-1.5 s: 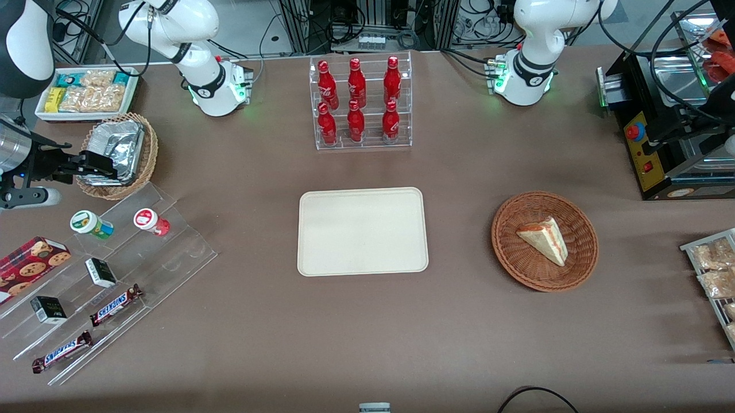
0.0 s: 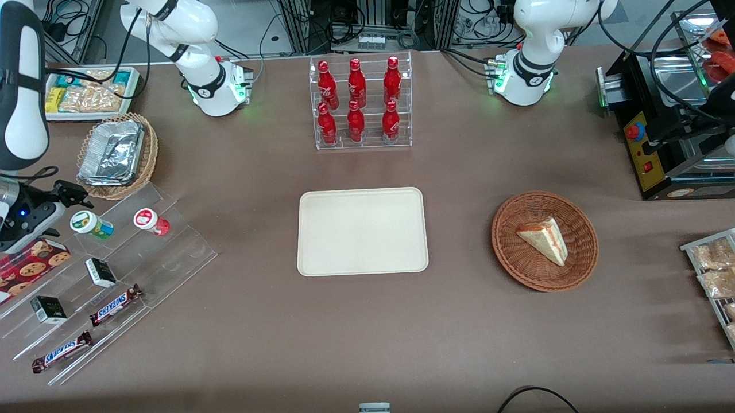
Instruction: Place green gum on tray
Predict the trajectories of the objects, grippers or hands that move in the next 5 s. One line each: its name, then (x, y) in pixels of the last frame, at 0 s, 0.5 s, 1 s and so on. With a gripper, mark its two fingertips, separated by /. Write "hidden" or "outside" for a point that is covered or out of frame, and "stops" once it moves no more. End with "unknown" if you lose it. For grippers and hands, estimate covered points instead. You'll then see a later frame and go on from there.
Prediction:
green gum canister with white lid: (91, 224) (91, 224) (91, 224) (91, 224) (91, 224) (112, 225) (194, 227) (271, 231) hidden hidden hidden
gripper: (59, 233)/(91, 207) (62, 238)/(91, 211) (67, 238)/(95, 212) (73, 235)/(100, 211) (80, 231)/(97, 215) (87, 230)/(106, 214) (181, 228)/(201, 217) (271, 229)/(291, 224) (329, 228)/(349, 227) (347, 230)/(366, 229) (347, 232)/(366, 232)

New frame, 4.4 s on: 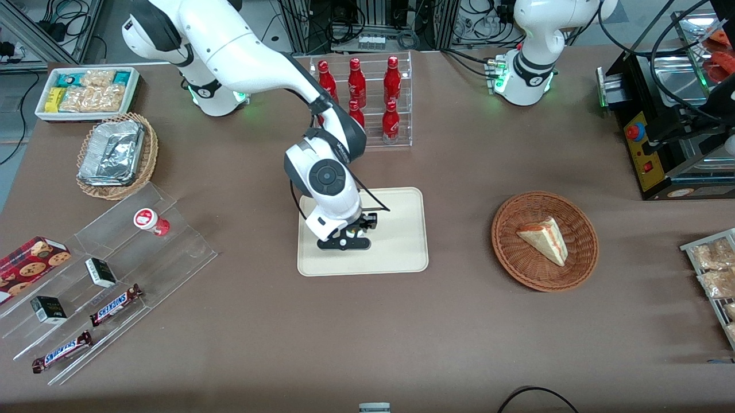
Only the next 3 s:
gripper: (346, 230)/(365, 230) (347, 231)/(366, 232) (343, 232)/(370, 232) (342, 234)/(373, 232) (333, 233)/(365, 228) (315, 221)/(349, 214) (266, 233)/(302, 227)

